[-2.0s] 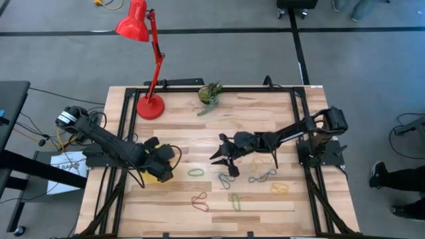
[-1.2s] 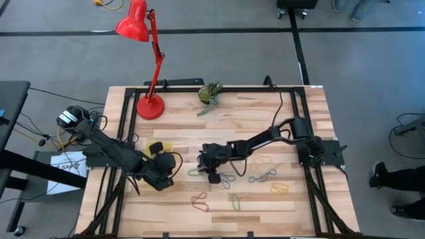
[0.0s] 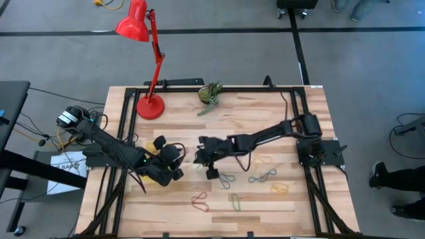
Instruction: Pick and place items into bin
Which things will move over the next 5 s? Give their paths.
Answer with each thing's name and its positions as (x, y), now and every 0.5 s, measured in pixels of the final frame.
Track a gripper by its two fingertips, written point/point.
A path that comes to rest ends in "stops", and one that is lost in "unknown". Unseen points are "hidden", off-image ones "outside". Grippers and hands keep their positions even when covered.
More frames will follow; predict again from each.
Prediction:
green rubber band: (198, 165) (191, 159) (189, 159) (189, 157) (189, 157) (178, 157) (167, 165) (163, 172) (164, 173) hidden hidden
robot's left gripper: (182, 150)/(185, 155) (183, 150)/(186, 155) (183, 148)/(186, 153) (187, 149)/(189, 154) (189, 149)/(189, 151) (185, 149)/(185, 149) (154, 151)/(154, 151) (152, 156)/(152, 156) (154, 156)/(156, 159) (171, 151)/(173, 155) (193, 160)/(195, 164)
robot's right gripper: (194, 163)/(194, 163) (191, 153)/(191, 153) (196, 155)/(196, 155) (192, 152)/(192, 152) (192, 152)/(192, 152) (198, 154)/(197, 150) (206, 154)/(206, 150) (206, 154)/(206, 150) (205, 154)/(205, 150) (217, 149)/(217, 145) (253, 166)/(252, 162)

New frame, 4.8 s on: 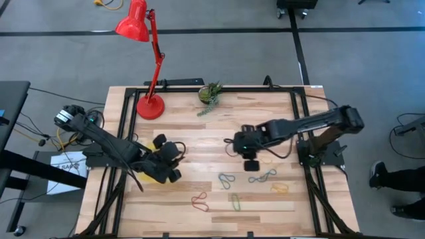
pale orange rubber band: (261, 163) (261, 163) (261, 163) (261, 163) (251, 161) (234, 158) (228, 159) (225, 158) (224, 157) (201, 154) (173, 151)
robot's left gripper: (183, 153)/(184, 156) (206, 164)/(207, 168) (210, 155)/(212, 158) (211, 154)/(213, 157) (211, 147)/(213, 151) (220, 149)/(221, 153) (222, 153)/(222, 157) (222, 150)/(222, 154) (222, 152)/(222, 152) (218, 147)/(218, 147) (181, 141)/(181, 141)
robot's right gripper: (240, 155)/(240, 151) (266, 166)/(266, 162) (262, 163)/(263, 159) (261, 161)/(263, 159) (248, 154)/(248, 154) (231, 153)/(231, 153) (225, 156)/(225, 156) (224, 153)/(224, 153) (224, 152)/(224, 152) (226, 155)/(226, 152) (231, 157)/(232, 154)

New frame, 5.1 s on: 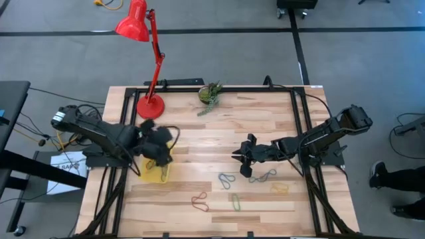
green rubber band: (164, 174) (165, 175) (166, 179) (169, 189) (169, 189) (169, 189) (169, 189) (169, 188) (168, 188) hidden hidden
pale orange rubber band: (167, 150) (164, 156) (169, 161) (175, 170) (175, 170) (175, 170) (175, 170) (175, 170) (175, 170) hidden hidden
yellow plastic bin: (156, 163) (158, 164) (162, 167) (168, 175) stops
robot's left gripper: (170, 141)/(170, 141) (148, 150)/(148, 150) (151, 154)/(151, 154) (157, 155)/(159, 158) (157, 155)/(159, 158) (165, 156)/(166, 159) (168, 170)/(168, 174) (163, 172)/(163, 176) (167, 169)/(166, 173) (162, 168)/(161, 172) (164, 168)/(164, 168)

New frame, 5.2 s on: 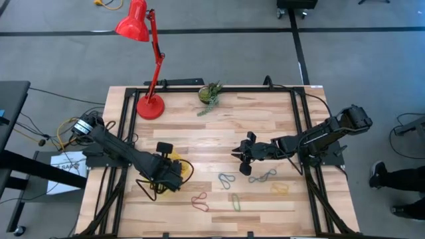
blue rubber band: (226, 180) (226, 180) (226, 180) (226, 180) (226, 180) (226, 180) (226, 180) (221, 179) (218, 172) (215, 172) (214, 172)
robot's left gripper: (165, 164)/(165, 164) (168, 167)/(168, 167) (167, 168)/(167, 169) (180, 163)/(181, 167) (198, 146)/(200, 149) (209, 154)/(211, 157) (209, 150)/(211, 153) (210, 154)/(211, 157) (211, 176)/(210, 179) (213, 171)/(212, 174) (212, 169)/(212, 172)
robot's right gripper: (231, 154)/(232, 151) (231, 154)/(232, 151) (231, 154)/(232, 152) (232, 160)/(232, 157) (226, 177)/(225, 174) (220, 182)/(221, 179) (221, 182)/(221, 179) (217, 180)/(217, 179) (217, 170)/(217, 170) (214, 173)/(214, 173) (213, 173)/(213, 173)

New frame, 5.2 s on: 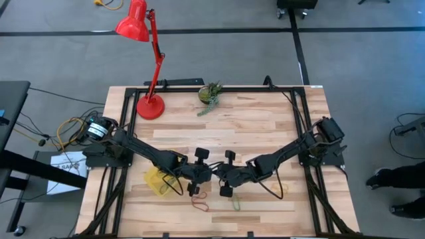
blue rubber band: (214, 172) hidden hidden hidden hidden hidden (171, 173) hidden hidden hidden hidden
yellow rubber band: (280, 189) (280, 189) (280, 189) (280, 189) (280, 189) (280, 189) hidden hidden hidden hidden (209, 165)
robot's left gripper: (210, 171)/(210, 172) (193, 160)/(193, 160) (173, 157)/(173, 157) (165, 167)/(165, 168) (166, 169)/(166, 173) (172, 155)/(172, 159) (183, 143)/(185, 147) (202, 147)/(204, 151) (203, 148)/(205, 152) (207, 155)/(209, 159) (208, 156)/(209, 160)
robot's right gripper: (213, 173)/(213, 173) (217, 173)/(218, 170) (218, 171)/(219, 168) (218, 171)/(219, 168) (218, 171)/(219, 168) (245, 173)/(246, 169) (284, 188)/(285, 185) (281, 195)/(282, 192) (269, 187)/(269, 187) (229, 160)/(229, 160) (209, 163)/(209, 163)

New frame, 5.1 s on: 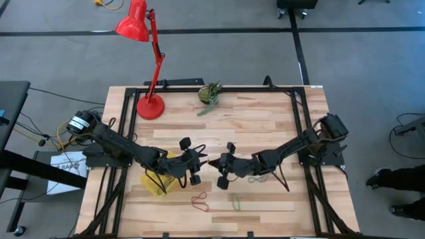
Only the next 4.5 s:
yellow rubber band: (209, 165) (207, 166) (206, 167) (205, 165) (205, 164) (207, 161) (195, 158) (175, 166) hidden hidden
robot's left gripper: (208, 156)/(209, 160) (208, 156)/(209, 160) (208, 155)/(209, 159) (209, 155)/(210, 159) (208, 154)/(209, 158) (206, 159)/(207, 163) (194, 148)/(197, 152) (173, 129)/(176, 133) (175, 137)/(177, 141) (180, 146)/(182, 150)
robot's right gripper: (209, 163)/(209, 163) (207, 162)/(207, 162) (205, 167)/(205, 167) (206, 163)/(206, 163) (206, 165)/(206, 165) (209, 159)/(209, 158) (198, 154)/(198, 153) (172, 163)/(172, 163) (177, 167)/(177, 164) (198, 183)/(197, 178)

